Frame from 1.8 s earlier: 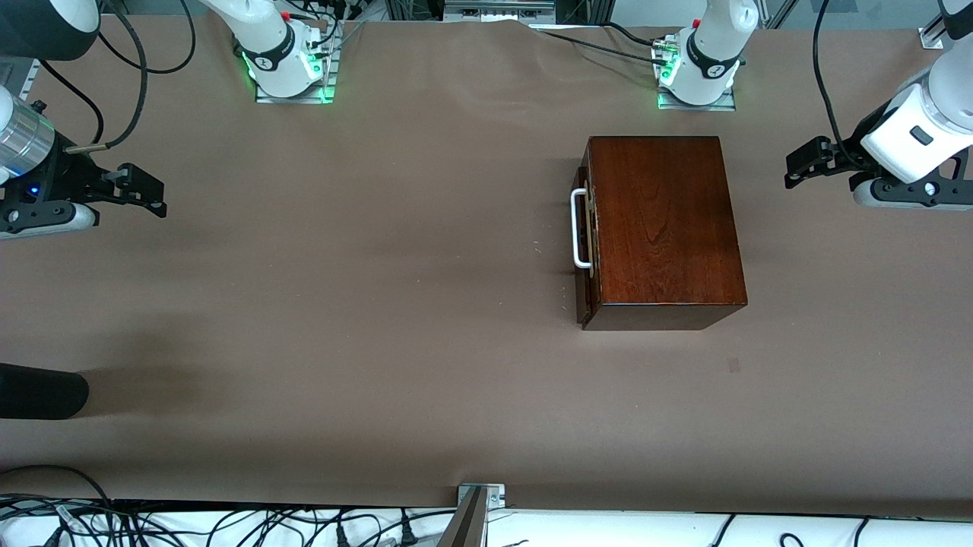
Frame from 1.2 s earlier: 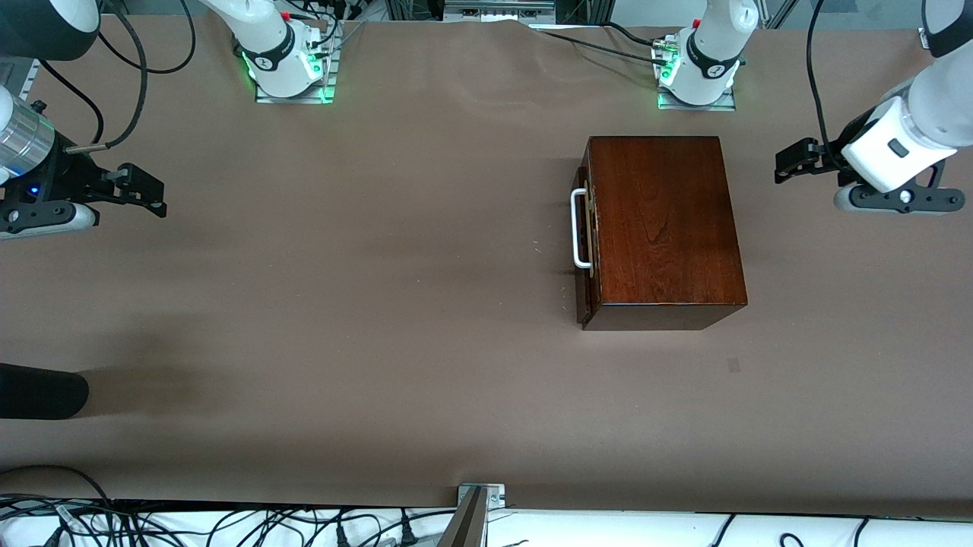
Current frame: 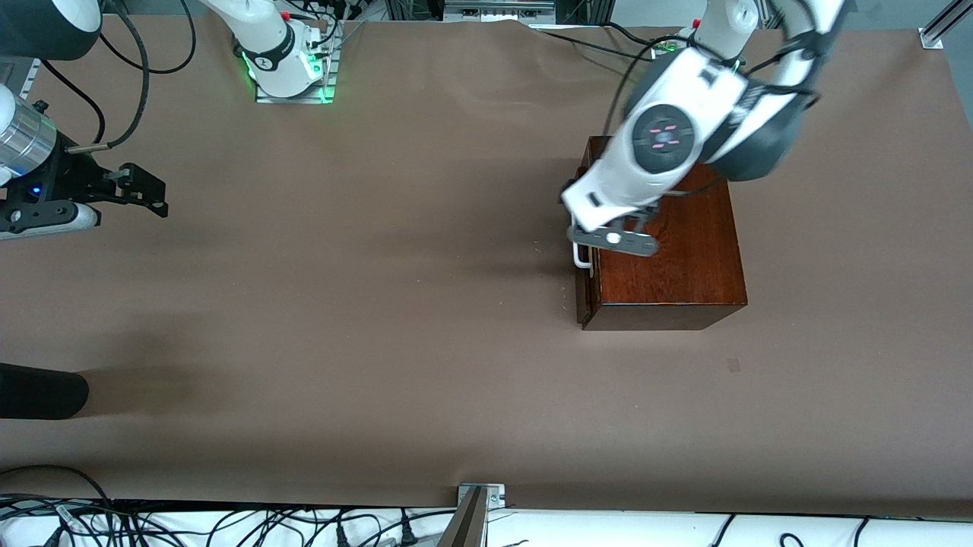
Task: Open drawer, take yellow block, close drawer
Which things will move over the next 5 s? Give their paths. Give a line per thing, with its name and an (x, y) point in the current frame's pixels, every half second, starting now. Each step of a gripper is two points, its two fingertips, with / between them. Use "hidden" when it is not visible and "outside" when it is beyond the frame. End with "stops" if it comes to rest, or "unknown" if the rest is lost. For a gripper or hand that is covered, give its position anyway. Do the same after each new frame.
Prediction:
wooden drawer with white handle: (654, 228) (654, 228) (654, 228) (654, 228) (649, 228) (635, 228) (621, 228) (612, 228) (611, 228) (607, 228) (603, 228)
yellow block: hidden hidden hidden hidden hidden (584, 207) (579, 207) (570, 207) (570, 207) (566, 207) (561, 207)
robot's left gripper: (575, 203)/(624, 212) (547, 205)/(592, 212) (542, 215)/(585, 221) (540, 216)/(582, 222) (534, 221)/(575, 225) (515, 223)/(556, 225) (499, 225)/(540, 226) (492, 224)/(533, 225) (492, 224)/(533, 225) (472, 195)/(516, 196) (509, 180)/(557, 187)

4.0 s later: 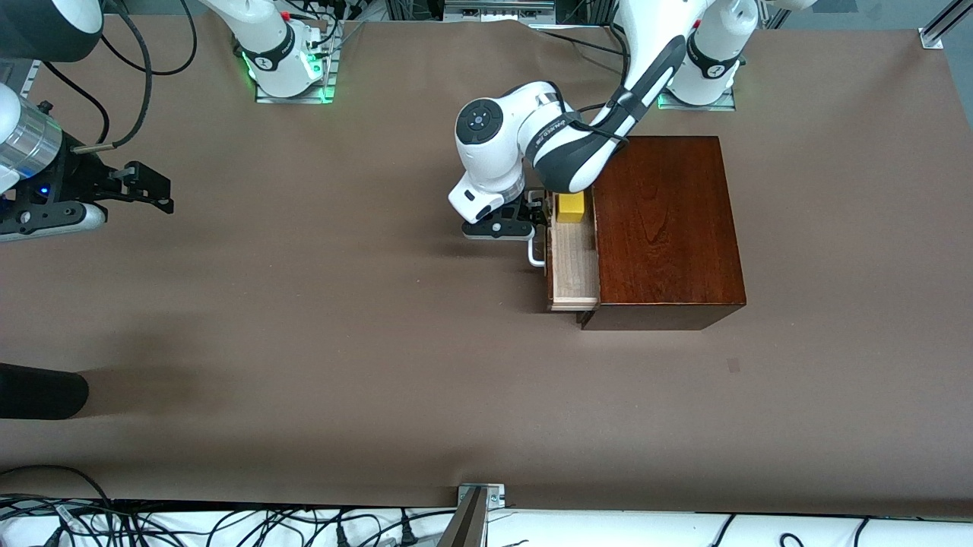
robot's left gripper: (492, 224)/(533, 225) (473, 193)/(518, 194) (512, 182)/(560, 189) (625, 214)/(683, 224) (750, 211)/(811, 224) (784, 201)/(845, 204) (783, 197)/(843, 199) (783, 192)/(843, 195) stops
robot's right gripper: (108, 217)/(168, 209) (109, 220)/(170, 212) (110, 221)/(171, 213) (111, 223)/(172, 215) (190, 220)/(247, 201) (333, 201)/(376, 166) (487, 194)/(509, 153) (547, 193)/(554, 155) (560, 207)/(561, 171) (557, 216)/(558, 181) (557, 225)/(558, 191)

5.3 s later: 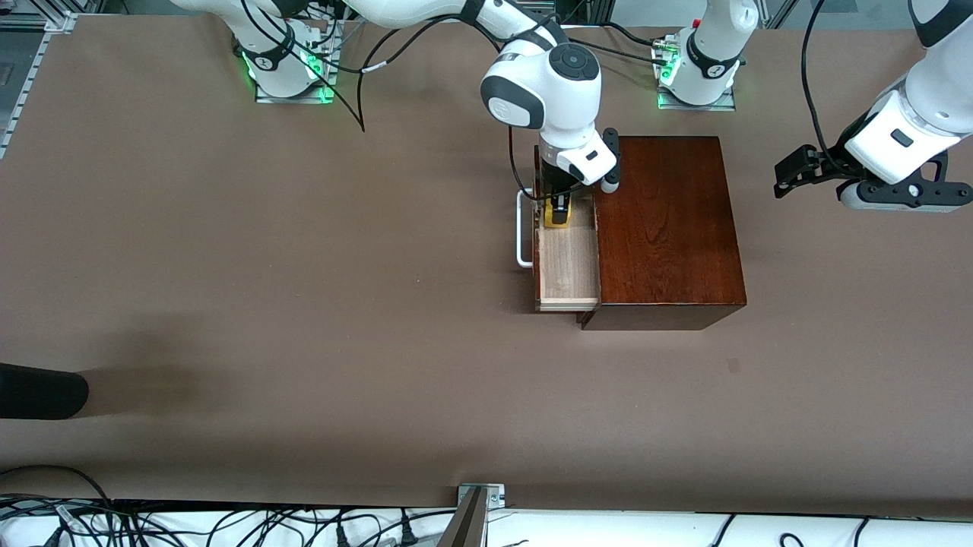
wooden drawer with white handle: (599, 228) (598, 228) (598, 228) (598, 228) (598, 228) (598, 228) (598, 228) (606, 228) (632, 228) (654, 228) (654, 228)
yellow block: (556, 211) (516, 210) (477, 210) (327, 264) (263, 270) (260, 267) (269, 266) stops
robot's left gripper: (781, 189)/(840, 192) (781, 189)/(840, 191) (781, 189)/(841, 191) (767, 184)/(825, 188) (679, 113)/(727, 141) (533, 131)/(560, 174) (497, 183)/(496, 227) (517, 198)/(511, 238) (550, 199)/(548, 240) (571, 206)/(571, 247) (544, 202)/(547, 245)
robot's right gripper: (558, 223)/(559, 201) (556, 205)/(558, 182) (465, 221)/(481, 195) (295, 275)/(323, 255) (228, 277)/(255, 268) (246, 267)/(270, 264) (255, 266)/(279, 266) (259, 268)/(282, 268) (223, 268)/(267, 267) (146, 211)/(201, 203) (120, 188)/(179, 179)

